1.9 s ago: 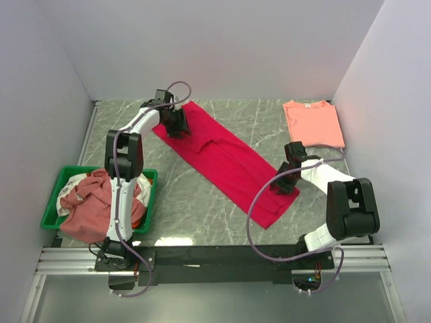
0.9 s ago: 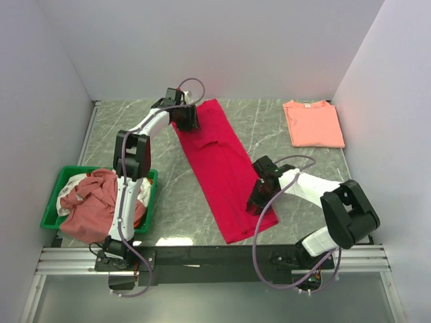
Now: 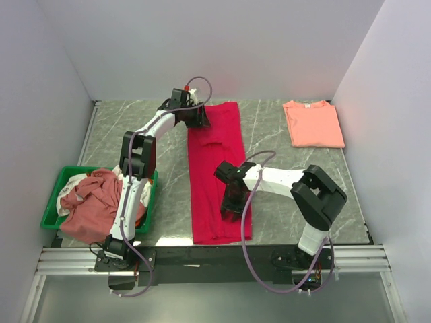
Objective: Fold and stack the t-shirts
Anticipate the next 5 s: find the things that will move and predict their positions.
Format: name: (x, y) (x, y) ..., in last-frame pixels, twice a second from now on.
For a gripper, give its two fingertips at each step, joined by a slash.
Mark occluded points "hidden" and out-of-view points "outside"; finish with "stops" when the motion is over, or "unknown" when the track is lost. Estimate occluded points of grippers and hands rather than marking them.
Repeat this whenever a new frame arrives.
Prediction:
robot's left gripper: (203, 128)/(211, 127) (204, 121)/(213, 119) (198, 151)/(210, 149) (191, 218)/(203, 215) (187, 225)/(199, 221) (185, 231)/(197, 227) (189, 236)/(199, 233) (194, 240)/(201, 238) (195, 241)/(195, 241) (194, 241)/(194, 241) (195, 227)/(195, 227)
robot's right gripper: (224, 218)/(232, 220) (235, 212)/(246, 216) (250, 227)/(262, 230) (251, 231)/(262, 233) (247, 230)/(257, 232) (248, 235)/(253, 236) (249, 236)/(250, 236) (249, 236)/(250, 236) (250, 236)/(250, 236) (250, 236)/(250, 236) (250, 224)/(250, 224)

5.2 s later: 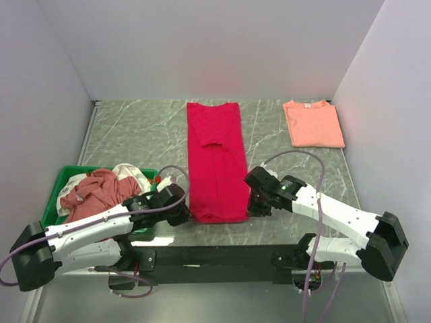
red t-shirt: (217, 164) (217, 158) (216, 152) (216, 148) stops
robot's left gripper: (193, 218)/(193, 218) (194, 200)/(194, 200) (195, 176)/(195, 176) (195, 156)/(195, 156) (189, 155)/(196, 151) (184, 155)/(194, 149) (181, 178)/(192, 172) (180, 187)/(191, 181) (180, 188)/(191, 182) stops
robot's right gripper: (248, 214)/(248, 214) (250, 197)/(250, 197) (248, 174)/(248, 174) (244, 155)/(244, 155) (242, 151)/(244, 152) (240, 146)/(249, 148) (241, 164)/(250, 166) (246, 181)/(253, 183) (244, 182)/(251, 184) (246, 186)/(247, 187) (246, 187)/(246, 187)

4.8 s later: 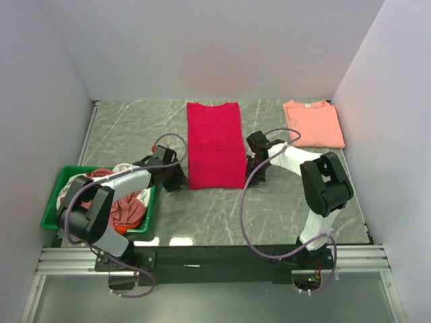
red t-shirt: (216, 146) (216, 146) (216, 146) (215, 149) (213, 152) (211, 169) (209, 180) (210, 175) (211, 172) stops
robot's left gripper: (181, 188)/(189, 184) (185, 188)/(193, 184) (190, 186)/(193, 185) (191, 186)/(191, 186) (187, 191)/(187, 191) (183, 209)/(183, 209) (178, 213)/(178, 213) (185, 202)/(185, 202) (182, 182)/(182, 182) (180, 172)/(180, 172) (179, 163)/(179, 163)
robot's right gripper: (246, 187)/(246, 187) (246, 187)/(246, 187) (246, 187)/(246, 187) (246, 187)/(246, 187) (248, 184)/(248, 184) (250, 201)/(250, 201) (253, 205)/(253, 205) (251, 182)/(251, 182) (248, 162)/(248, 162) (237, 146)/(237, 146) (234, 139)/(234, 139)

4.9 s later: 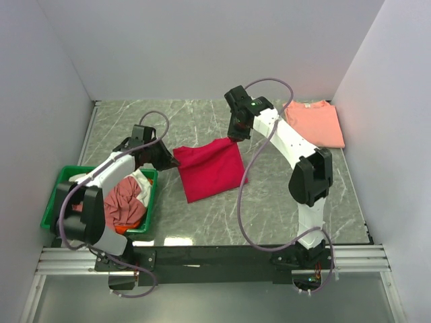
red t-shirt: (210, 170) (210, 168) (210, 168) (210, 168) (210, 168) (210, 168) (210, 168) (210, 168) (210, 168) (211, 167) (229, 160)
robot's left gripper: (179, 164)/(179, 164) (179, 160)/(179, 160) (179, 160)/(179, 160) (167, 150)/(179, 138) (171, 168)/(183, 158) (175, 171)/(184, 164) (179, 171)/(183, 168) (182, 170)/(183, 169) (183, 170)/(184, 169) (181, 170)/(190, 164) (174, 163)/(190, 154)
robot's right gripper: (234, 140)/(234, 140) (233, 139)/(233, 139) (232, 140)/(232, 140) (222, 130)/(236, 133) (229, 144)/(244, 147) (231, 150)/(245, 154) (231, 153)/(243, 158) (232, 157)/(242, 162) (215, 162)/(226, 166) (223, 166)/(223, 166) (246, 159)/(246, 159)

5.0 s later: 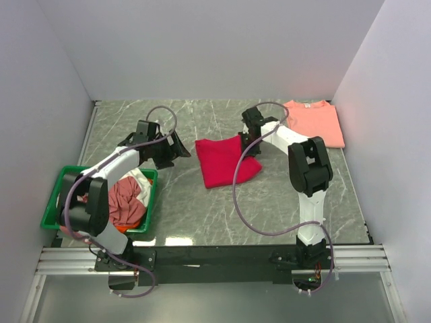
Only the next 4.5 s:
red t-shirt: (227, 161) (261, 140) (282, 130) (297, 121) (306, 116) (310, 120) (311, 122) (313, 124) (316, 125) (317, 125)
robot's left gripper: (174, 165)/(190, 156) (171, 155)/(187, 146) (166, 155)/(180, 143) (166, 158)/(181, 146) (166, 156)/(181, 144) (167, 155)/(181, 144) (166, 152)/(181, 142) (165, 151)/(181, 141) (165, 150)/(180, 140) (157, 149)/(174, 140)
robot's right gripper: (243, 160)/(243, 160) (275, 131)/(275, 131) (297, 118)/(297, 118) (301, 112)/(301, 112) (313, 102)/(314, 102) (316, 110)/(317, 110) (323, 115)/(323, 115) (328, 119)/(334, 119) (331, 112)/(348, 112) (294, 112)/(312, 114)

